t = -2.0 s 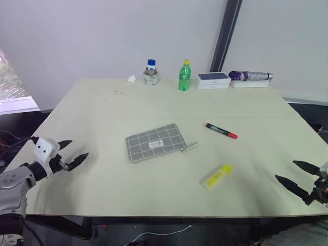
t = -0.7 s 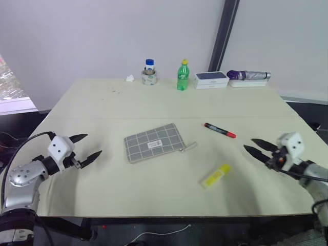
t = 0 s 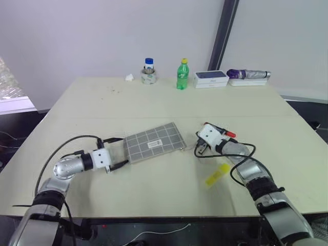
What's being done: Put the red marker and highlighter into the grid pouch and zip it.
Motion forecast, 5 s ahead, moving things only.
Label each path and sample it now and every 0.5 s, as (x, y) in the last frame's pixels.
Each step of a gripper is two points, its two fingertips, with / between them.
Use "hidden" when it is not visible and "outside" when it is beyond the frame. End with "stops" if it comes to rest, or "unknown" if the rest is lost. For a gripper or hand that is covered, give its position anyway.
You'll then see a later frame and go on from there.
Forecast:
gray grid zipper pouch: (155, 142) (155, 142) (157, 141) (157, 137) (157, 134) (158, 133) (163, 135) (167, 137) (170, 138) (168, 135) (166, 132)
left gripper: (124, 139)/(129, 160) (131, 137)/(133, 161) (140, 146)/(138, 155) (141, 145)/(139, 150) (139, 140)/(138, 144) (139, 137)/(138, 141) (144, 139)/(144, 143) (149, 141)/(149, 145) (152, 142)/(153, 146) (149, 140)/(150, 144) (146, 138)/(147, 142)
right gripper: (198, 133)/(196, 135) (183, 136)/(181, 139) (185, 136)/(183, 138) (196, 119)/(185, 131) (196, 125)/(183, 137) (187, 137)/(175, 143) (174, 141)/(166, 146) (161, 146)/(157, 149) (159, 149)/(156, 152) (192, 146)/(182, 151) (224, 144)/(209, 151)

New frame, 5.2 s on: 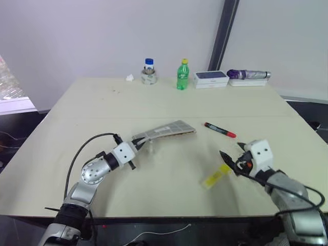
gray grid zipper pouch: (166, 131) (168, 132) (170, 134) (170, 135) (170, 135) (171, 136) (175, 139) (179, 143) (175, 140) (172, 138) (171, 138)
red and black marker: (221, 130) (221, 130) (221, 130) (221, 131) (215, 133) (196, 142) (195, 146) (172, 144) hidden hidden hidden
left gripper: (145, 137)/(146, 141) (147, 138)/(148, 142) (150, 138)/(150, 143) (150, 139)/(150, 144) (150, 139)/(150, 144) (151, 139)/(151, 143) (156, 139)/(156, 144) (162, 143)/(161, 148) (156, 137)/(155, 142) (152, 136)/(151, 141) (151, 138)/(151, 143)
right gripper: (237, 143)/(219, 151) (233, 133)/(218, 142) (229, 121)/(217, 132) (227, 130)/(218, 137) (219, 135)/(216, 138) (204, 144)/(202, 149) (202, 146)/(200, 151) (174, 142)/(171, 147) (182, 128)/(174, 146) (207, 146)/(191, 159) (220, 164)/(200, 169)

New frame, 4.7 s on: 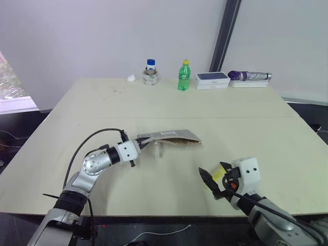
gray grid zipper pouch: (170, 137) (172, 138) (173, 139) (173, 139) (173, 139) (173, 140) (173, 140) (173, 140) (173, 140) (176, 140) (178, 139)
yellow highlighter: (217, 176) (217, 176) (219, 175) (221, 174) (223, 173) (219, 169) (217, 164) (216, 164) (215, 149) (204, 147) (199, 149)
left gripper: (150, 137)/(150, 142) (152, 139)/(151, 143) (153, 140)/(152, 145) (153, 142)/(152, 147) (153, 143)/(152, 148) (152, 143)/(152, 148) (152, 142)/(152, 148) (153, 143)/(152, 148) (153, 142)/(153, 147) (156, 141)/(156, 146) (158, 141)/(157, 146)
right gripper: (220, 162)/(199, 168) (220, 165)/(201, 171) (224, 164)/(206, 171) (230, 162)/(212, 170) (229, 158)/(212, 166) (224, 163)/(213, 166) (223, 159)/(208, 165) (220, 161)/(206, 167) (221, 151)/(213, 157) (209, 146)/(206, 155) (204, 147)/(203, 156)

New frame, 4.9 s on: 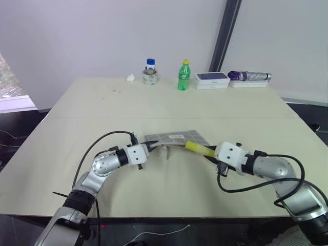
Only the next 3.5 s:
gray grid zipper pouch: (177, 139) (179, 140) (187, 140) (186, 144) (192, 145) (199, 150) (199, 149) (187, 148)
yellow highlighter: (199, 149) (199, 150) (193, 143) (190, 148) hidden hidden hidden hidden
left gripper: (158, 141)/(157, 146) (159, 141)/(158, 146) (169, 140)/(167, 146) (168, 140)/(167, 145) (172, 139)/(170, 144) (178, 148)/(177, 153) (178, 146)/(176, 151) (162, 142)/(162, 147)
right gripper: (203, 146)/(203, 156) (206, 149)/(203, 158) (188, 140)/(186, 146) (186, 138)/(184, 154) (203, 130)/(192, 153) (184, 156)/(170, 167) (172, 153)/(169, 155) (219, 163)/(216, 166)

